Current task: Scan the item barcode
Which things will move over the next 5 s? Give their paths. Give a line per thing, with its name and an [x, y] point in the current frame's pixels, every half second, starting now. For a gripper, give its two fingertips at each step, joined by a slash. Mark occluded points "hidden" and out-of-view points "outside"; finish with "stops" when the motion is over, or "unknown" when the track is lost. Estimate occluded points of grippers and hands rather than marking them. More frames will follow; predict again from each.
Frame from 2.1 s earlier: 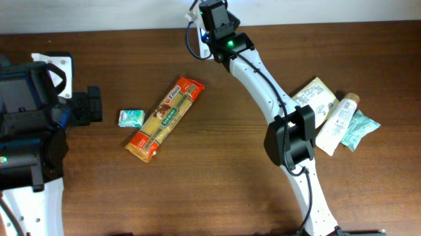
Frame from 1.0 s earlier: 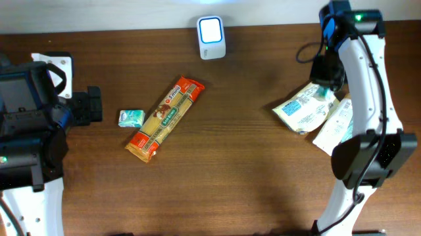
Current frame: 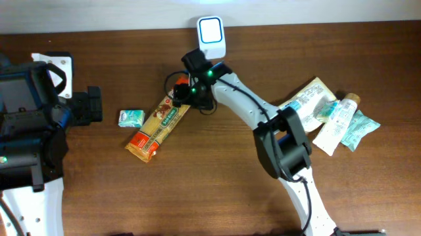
orange spaghetti packet: [165, 119] [160, 119] [205, 125] [200, 129] [194, 134] [193, 132] [193, 125] [197, 125] [199, 122] [197, 112] [209, 51]
robot's right gripper: [173, 104]/[194, 106] [170, 106]/[175, 106] [200, 103]/[200, 103] [169, 145]/[178, 131] [197, 129]/[209, 126] [201, 125]/[202, 125] [194, 127]/[201, 119] [190, 121]/[202, 111] [208, 121]/[220, 117] [203, 128]/[204, 128] [215, 61]/[216, 60]

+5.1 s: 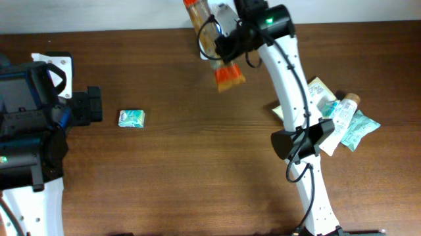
orange spaghetti packet: [212, 39] [212, 35] [213, 34] [221, 46] [340, 108] [343, 120] stops
small teal tissue pack: [132, 119] [132, 119] [132, 119] [132, 119] [132, 119] [132, 119] [133, 119] [141, 122] [150, 124] [151, 126] [171, 87]
small teal tissue pack: [328, 110] [328, 110] [328, 110] [328, 110] [324, 109] [320, 107] stops
cream pouch with blue label: [307, 106] [307, 106] [307, 106] [307, 106] [305, 105] [299, 102] stops
robot's right gripper: [218, 49]/[218, 49] [223, 35]/[223, 35] [216, 35]/[217, 35] [231, 57]/[231, 57] [335, 110]/[346, 112] [199, 53]/[214, 49] [127, 129]/[134, 116] [150, 134]/[160, 126] [159, 132]/[167, 120] [154, 129]/[159, 119] [166, 77]/[166, 77]

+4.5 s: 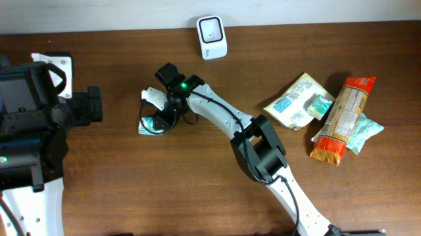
small teal tissue pack: [151, 126] [173, 84] [194, 42] hidden hidden hidden hidden [301, 136] stops
robot's right gripper: [154, 128]/[158, 121] [173, 68]/[173, 68] [204, 49]/[204, 49] [214, 19]/[214, 19] [214, 34]/[214, 33] [316, 81]/[317, 81] [276, 81]/[310, 79] [298, 69]/[347, 59] [318, 108]/[364, 100] [302, 140]/[340, 135] [299, 143]/[335, 138]

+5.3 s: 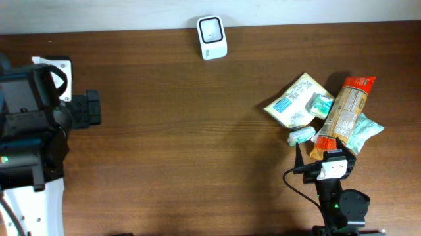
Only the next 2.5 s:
robot's left gripper: [43, 98]/[92, 96] [72, 132]/[114, 125] [83, 152]/[121, 145] stops

